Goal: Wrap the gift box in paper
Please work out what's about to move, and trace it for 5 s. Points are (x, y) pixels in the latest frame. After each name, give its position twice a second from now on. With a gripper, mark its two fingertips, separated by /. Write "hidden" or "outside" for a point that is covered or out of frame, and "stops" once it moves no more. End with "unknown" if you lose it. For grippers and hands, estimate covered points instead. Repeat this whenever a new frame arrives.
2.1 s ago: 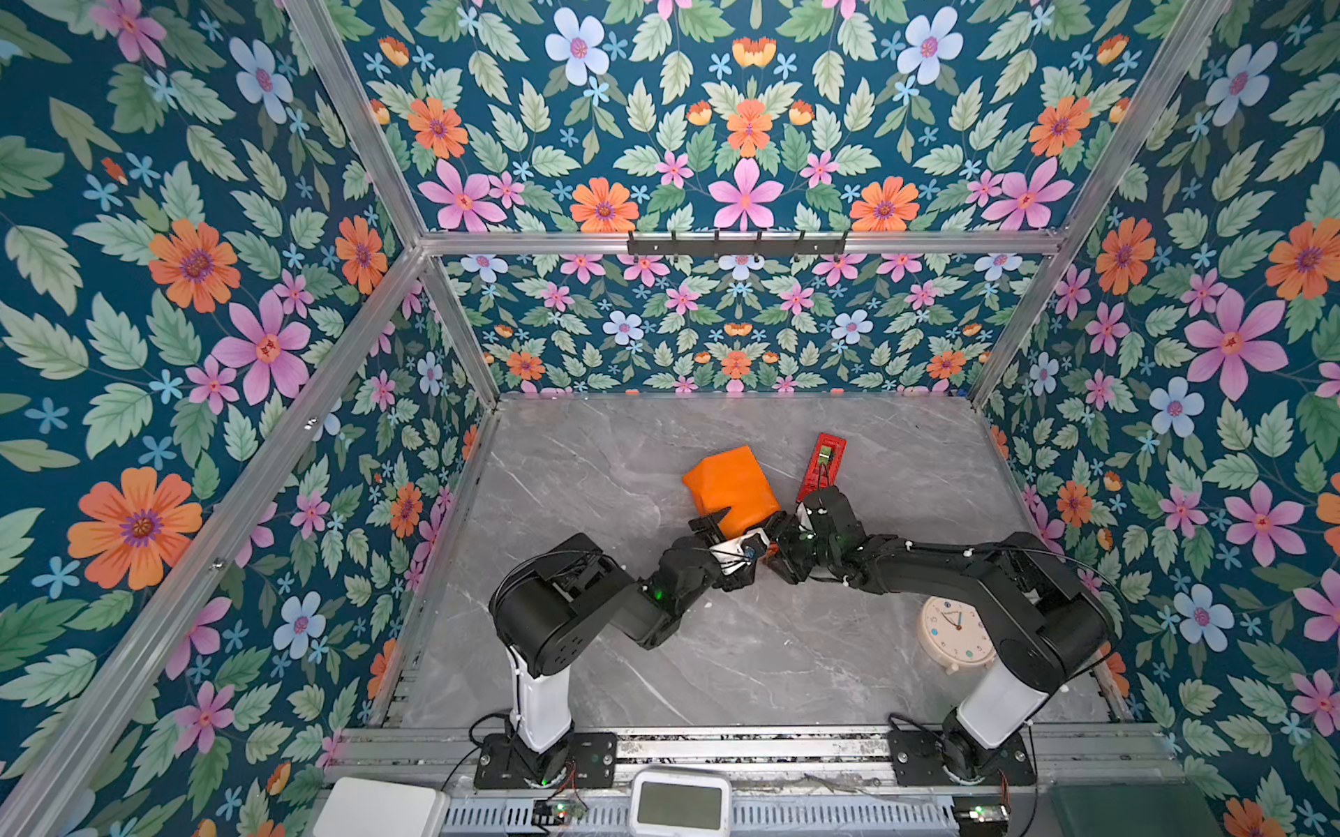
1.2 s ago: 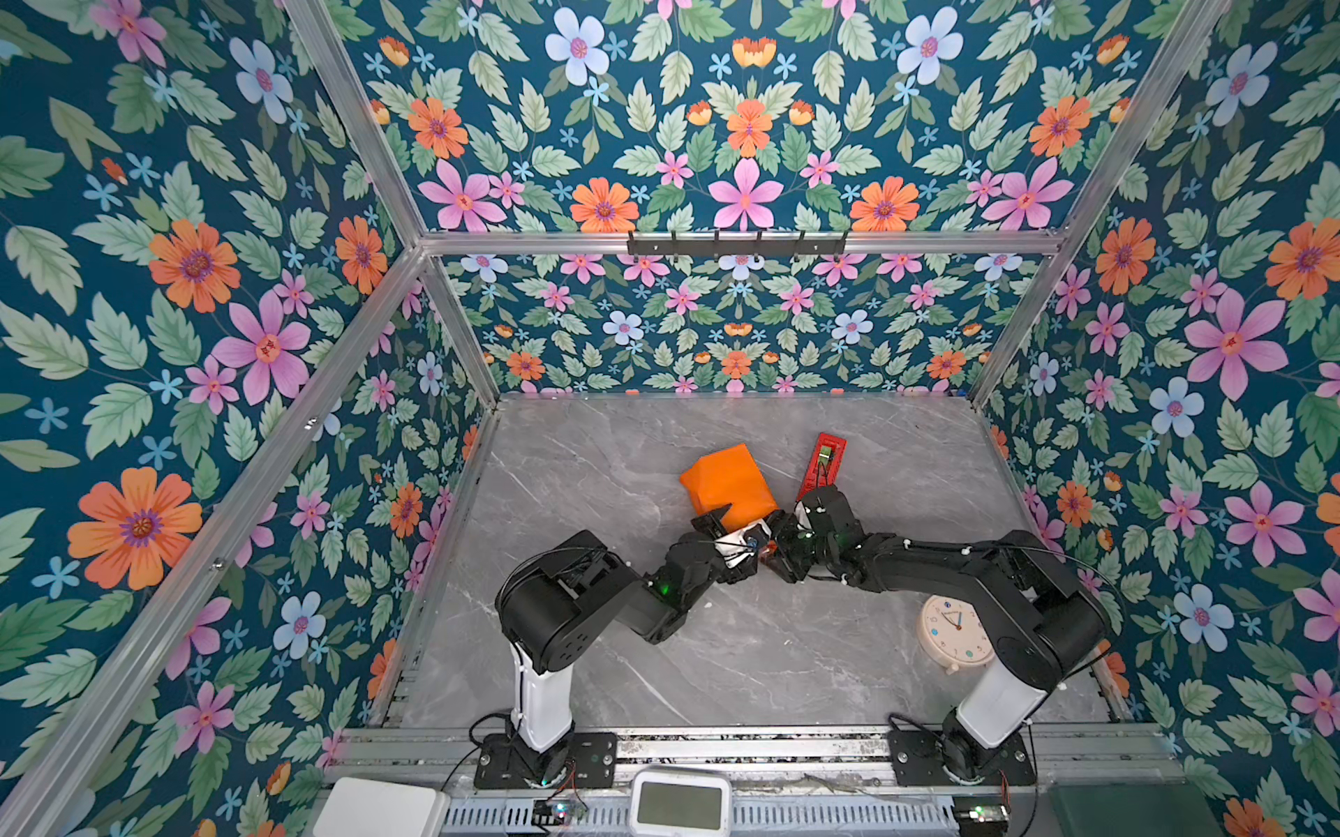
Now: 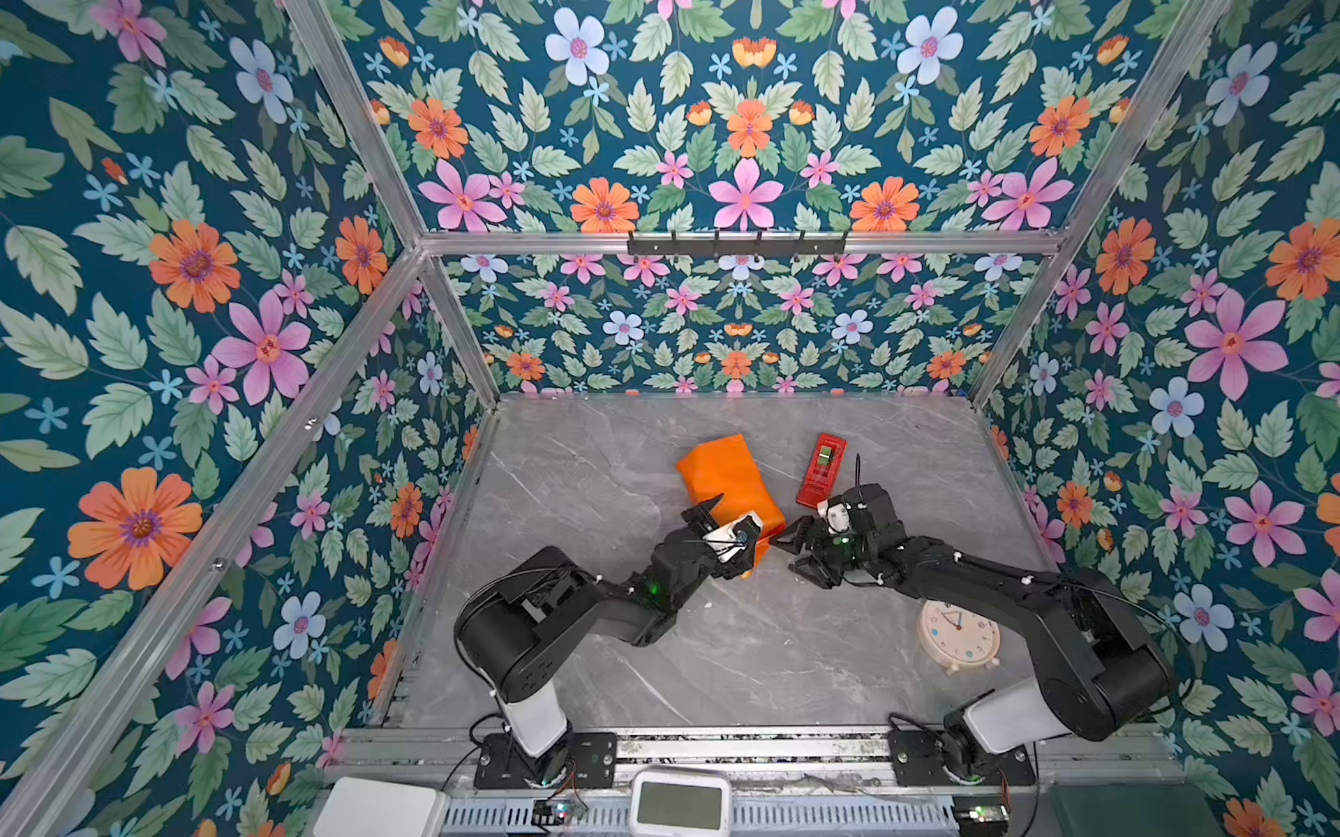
robot's left gripper: (720, 495)/(751, 534) (706, 517)/(734, 554) (711, 531)/(733, 557) (729, 537)/(747, 560) (753, 532)/(762, 547) (749, 547)/(749, 548) (717, 527)/(725, 536) (741, 523)/(755, 543) (756, 535)/(757, 535) (749, 543)/(750, 543) (736, 552)/(737, 552)
robot's right gripper: (770, 540)/(788, 564) (736, 540)/(754, 562) (730, 531)/(745, 554) (738, 531)/(749, 555) (735, 530)/(747, 554) (750, 529)/(760, 555) (757, 518)/(766, 544) (742, 519)/(751, 543) (740, 520)/(750, 544) (746, 512)/(753, 536) (746, 503)/(755, 523)

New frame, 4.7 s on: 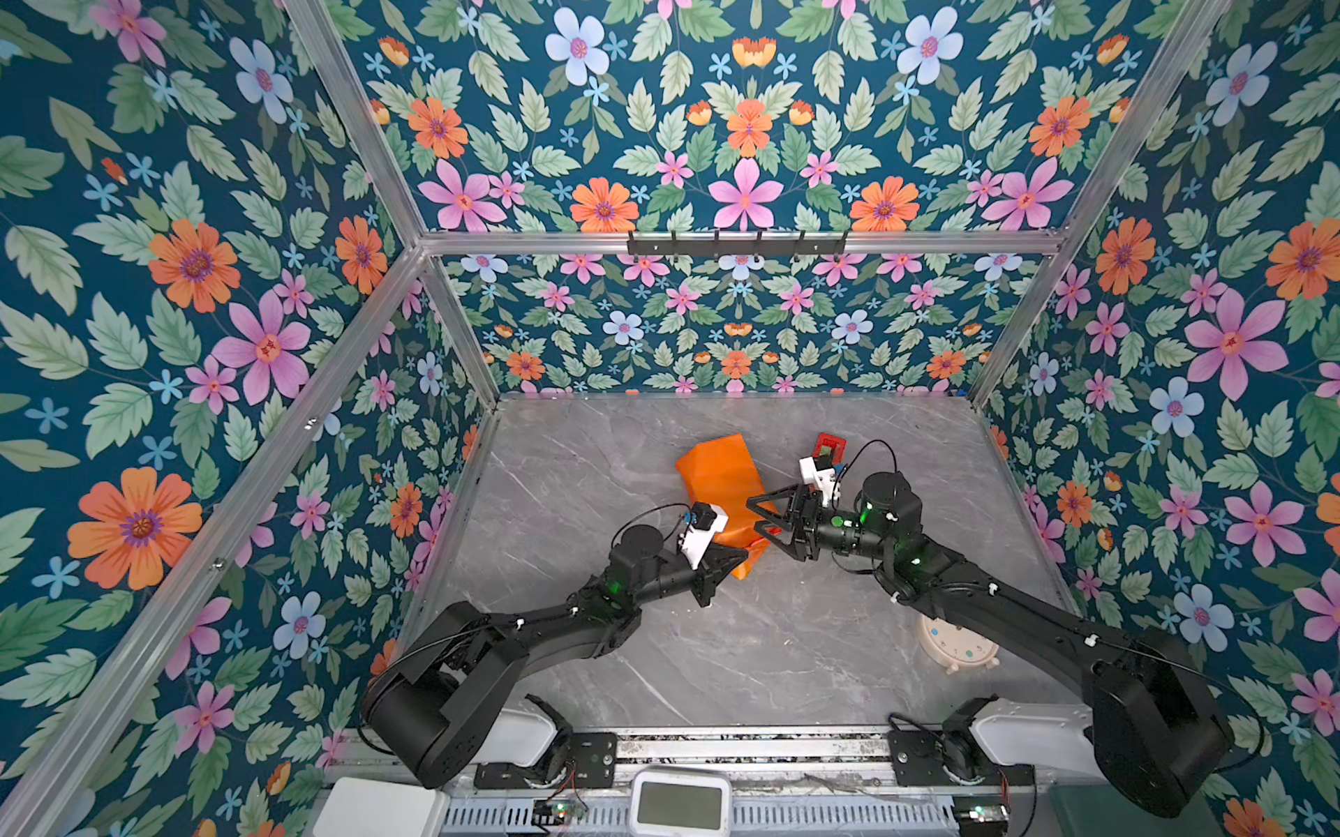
robot's left gripper: (745, 552)/(746, 552) (698, 527)/(706, 532) (628, 556)/(663, 546) (634, 567)/(669, 560) (636, 567)/(671, 562) (617, 552)/(656, 542) (605, 564)/(645, 553) (615, 587)/(661, 590) (645, 589)/(693, 593) (664, 538)/(712, 552) (675, 528)/(716, 549)
robot's right gripper: (748, 502)/(754, 524) (751, 512)/(767, 530) (712, 552)/(735, 558) (678, 563)/(696, 561) (672, 575)/(678, 574) (670, 587)/(671, 587) (690, 584)/(700, 581) (729, 568)/(739, 567) (737, 566)/(746, 565) (766, 570)/(787, 574) (745, 573)/(760, 578)

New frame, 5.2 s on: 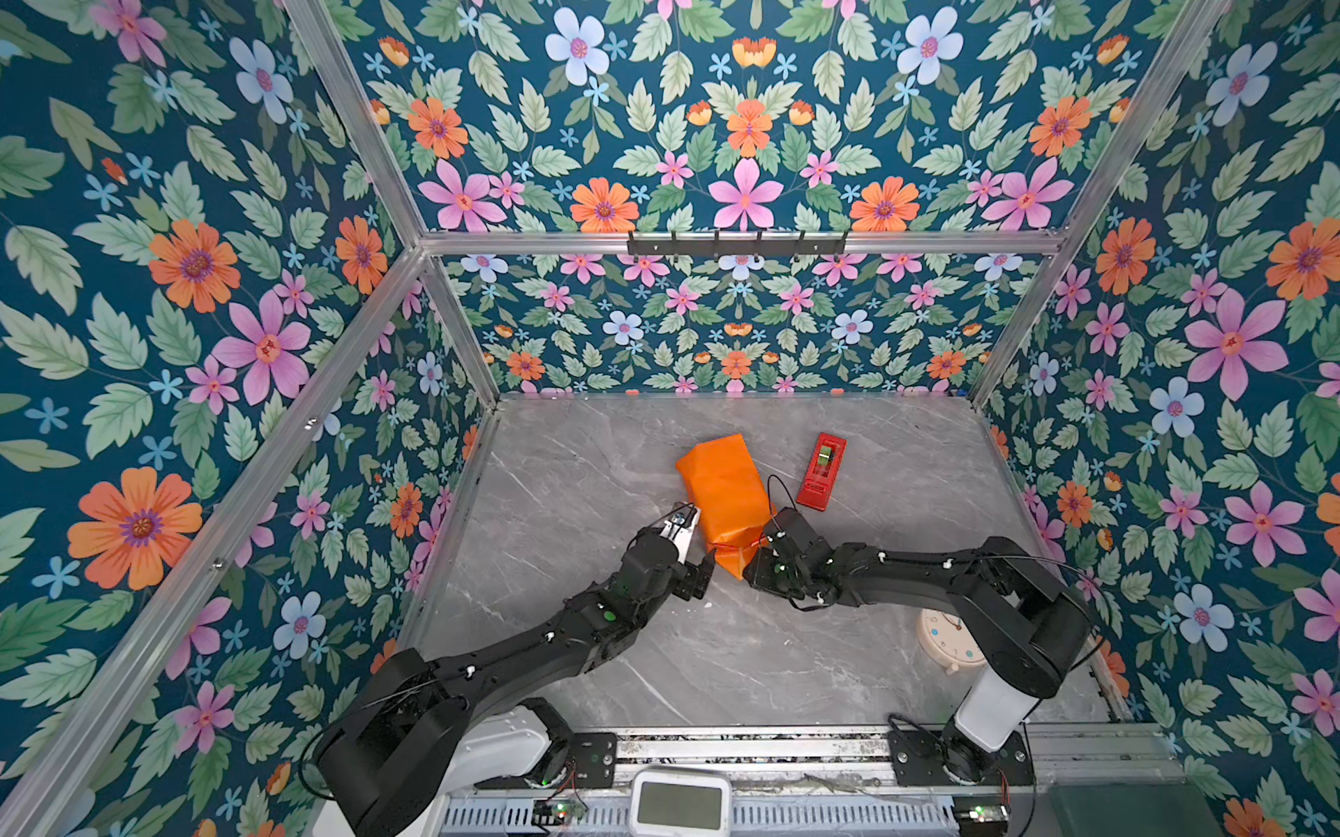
robot's left gripper: (669, 530)/(712, 550) (665, 531)/(708, 551) (669, 539)/(711, 560) (708, 564)/(730, 595) (731, 573)/(740, 606) (739, 575)/(743, 594) (747, 574)/(749, 583) (749, 579)/(750, 585) (736, 582)/(739, 597) (741, 579)/(743, 585) (738, 579)/(738, 579)

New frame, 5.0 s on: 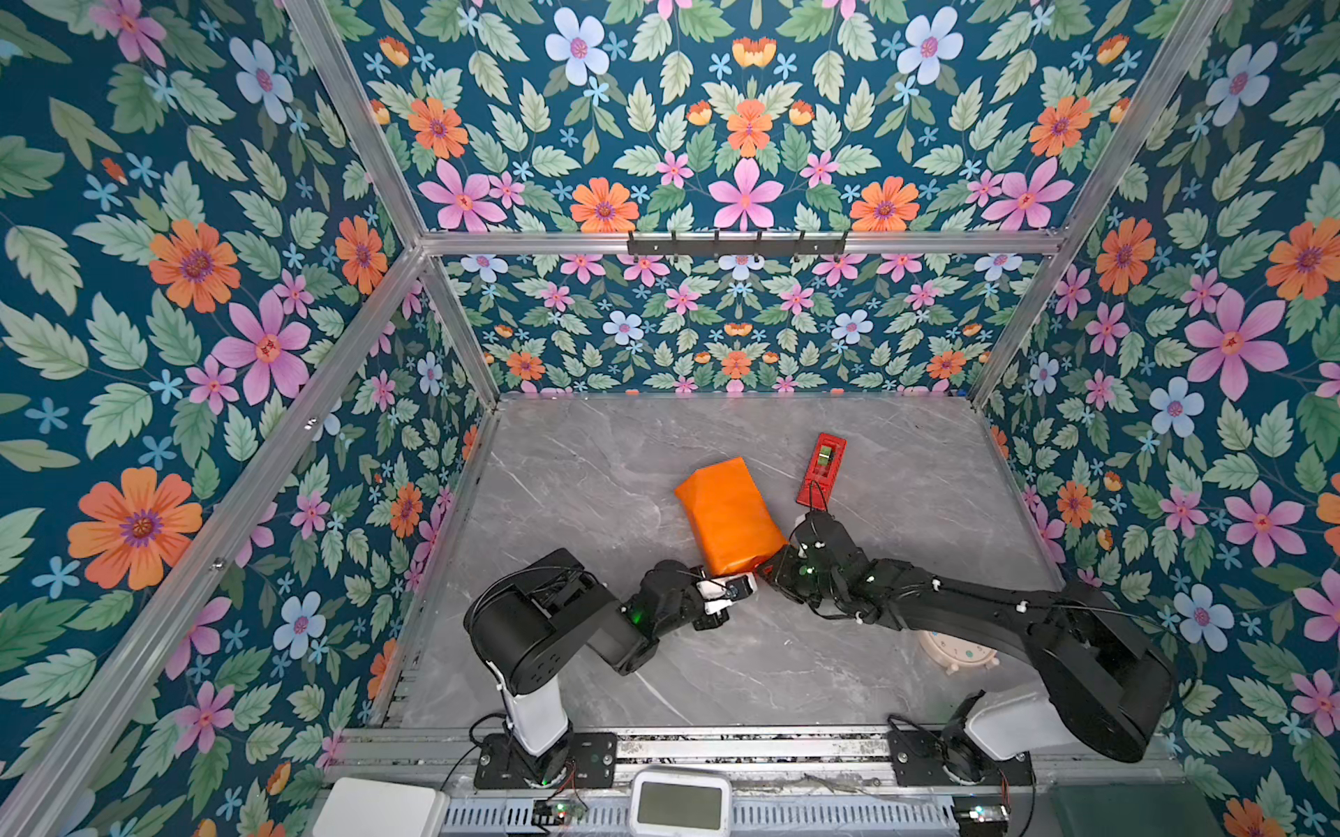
robot's left gripper: (737, 579)/(738, 580) (736, 577)/(736, 578) (734, 582)/(734, 583) (735, 585)/(736, 586) (736, 573)/(744, 592) (731, 561)/(745, 602) (720, 544)/(734, 595) (714, 533)/(724, 581) (711, 529)/(718, 562) stops
robot's right gripper: (757, 570)/(767, 576) (754, 548)/(773, 548) (764, 601)/(804, 582) (744, 584)/(774, 562) (744, 581)/(770, 561) (743, 578)/(768, 560) (744, 576)/(767, 560) (743, 573)/(765, 559) (744, 572)/(766, 558) (737, 568)/(769, 551) (732, 558)/(764, 547)

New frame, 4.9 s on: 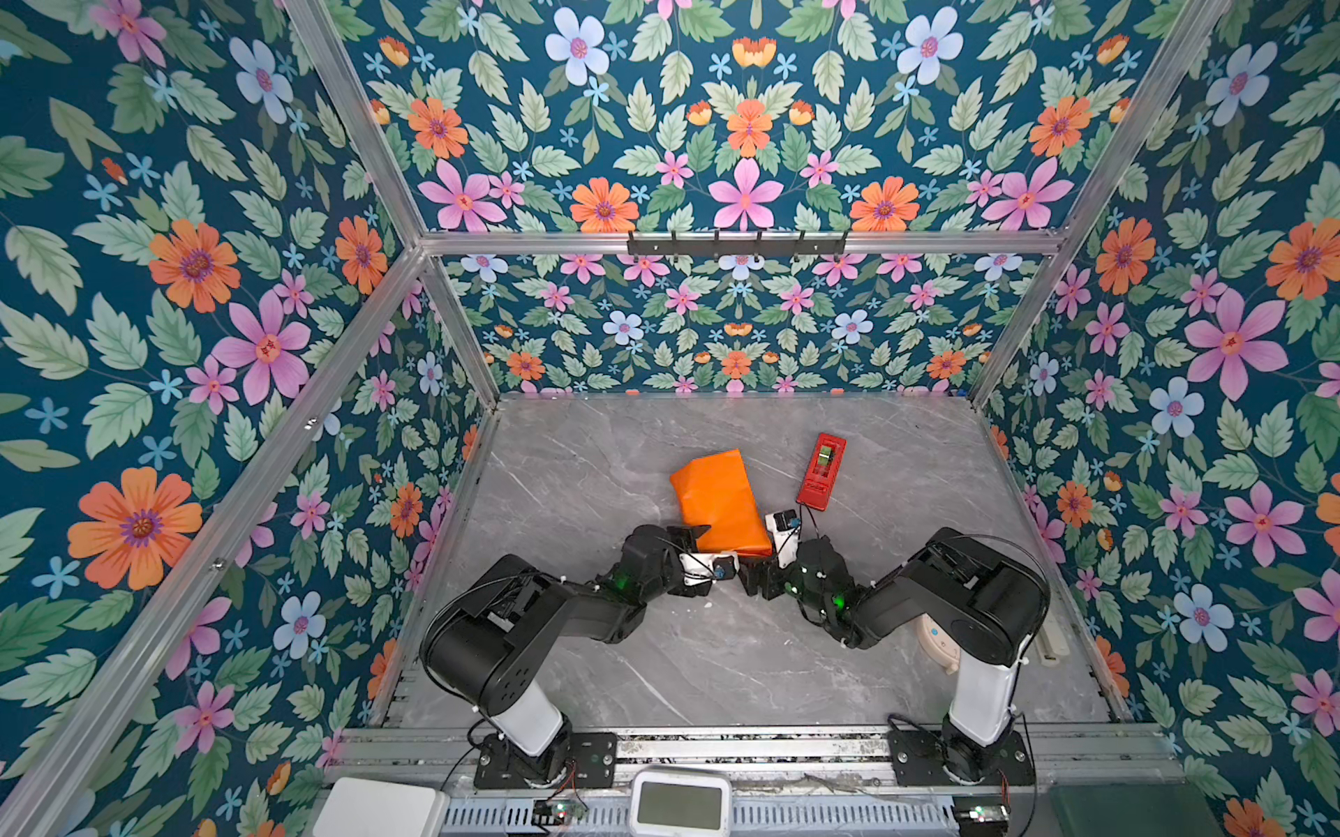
robot's right gripper: (733, 560)/(765, 548) (730, 555)/(761, 544) (733, 556)/(764, 546) (775, 536)/(805, 536) (830, 476)/(846, 492) (818, 466)/(828, 480) (813, 469)/(818, 477) (814, 473)/(814, 473) (813, 465)/(813, 466) (808, 464)/(808, 465) (803, 493)/(804, 493)

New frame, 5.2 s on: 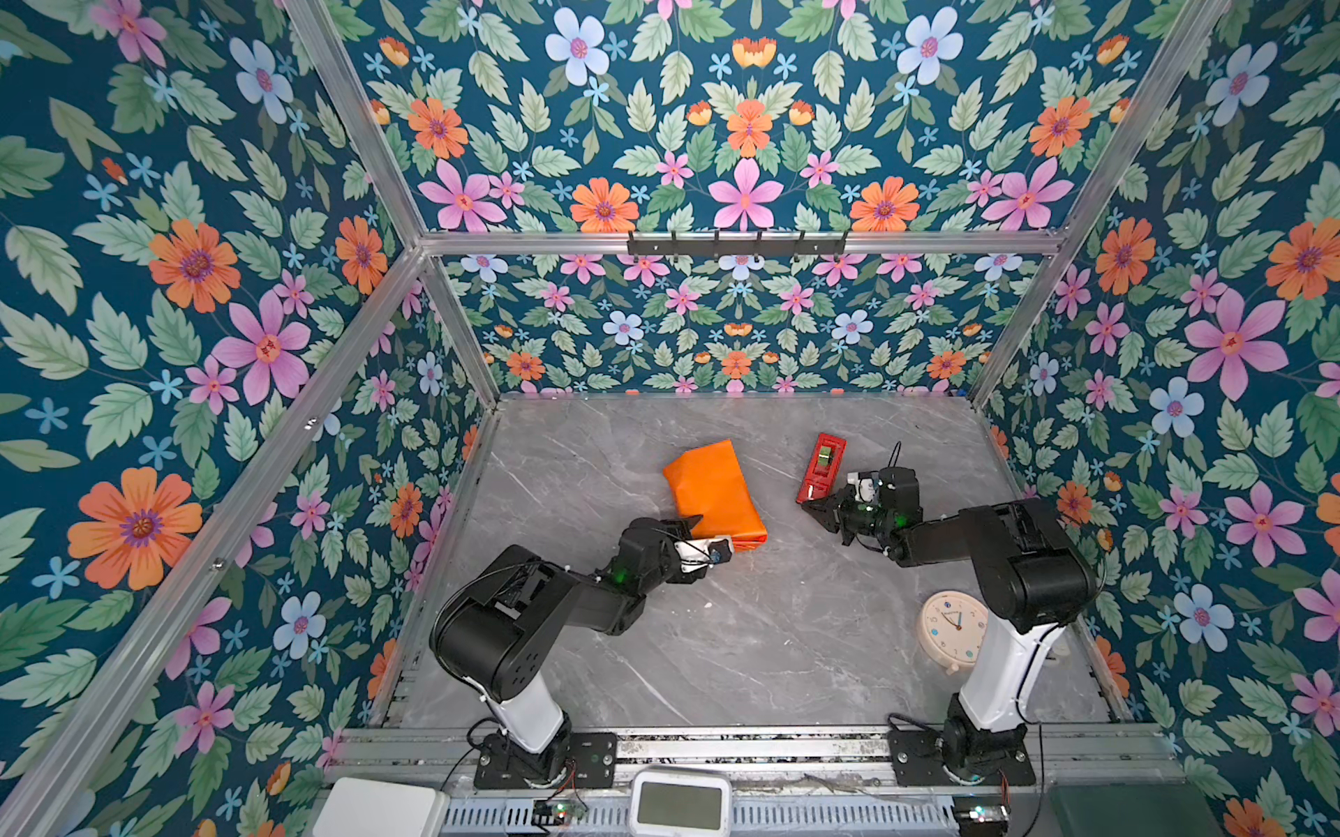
robot's right gripper: (803, 505)/(803, 505) (814, 517)/(814, 518) (814, 527)/(814, 527) (766, 550)/(766, 550) (725, 531)/(725, 532) (750, 540)/(751, 540) (762, 576)/(762, 576) (746, 592)/(747, 592) (740, 588)/(740, 587) (720, 571)/(720, 571) (716, 561)/(716, 561)

